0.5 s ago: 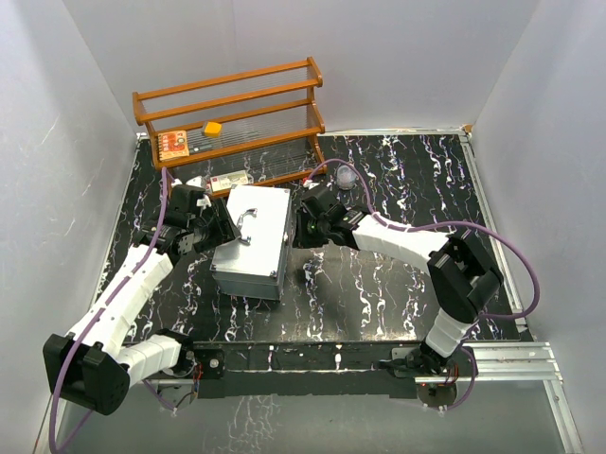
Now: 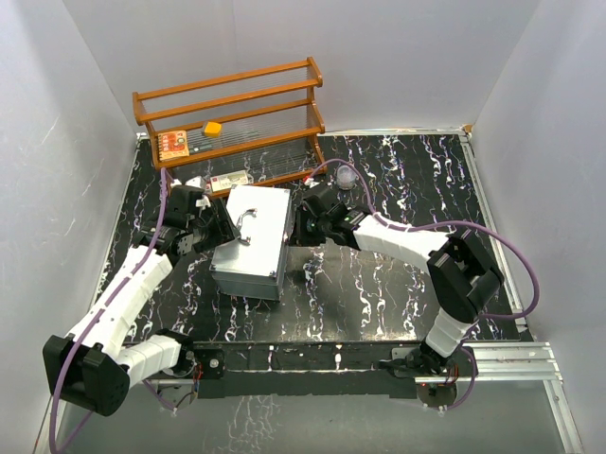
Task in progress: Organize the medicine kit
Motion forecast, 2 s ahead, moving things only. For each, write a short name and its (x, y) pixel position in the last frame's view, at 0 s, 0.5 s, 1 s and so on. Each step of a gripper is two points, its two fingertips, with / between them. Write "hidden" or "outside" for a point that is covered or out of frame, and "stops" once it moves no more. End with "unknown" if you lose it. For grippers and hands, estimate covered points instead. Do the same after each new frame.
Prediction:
robot's left gripper: (221, 241)/(239, 234) (220, 242)/(238, 234) (219, 242)/(237, 234) (194, 220)/(229, 208) (160, 216)/(198, 210)
robot's right gripper: (288, 243)/(291, 243) (285, 244)/(288, 244) (289, 243)/(292, 244) (338, 218)/(352, 220) (388, 193)/(428, 202)

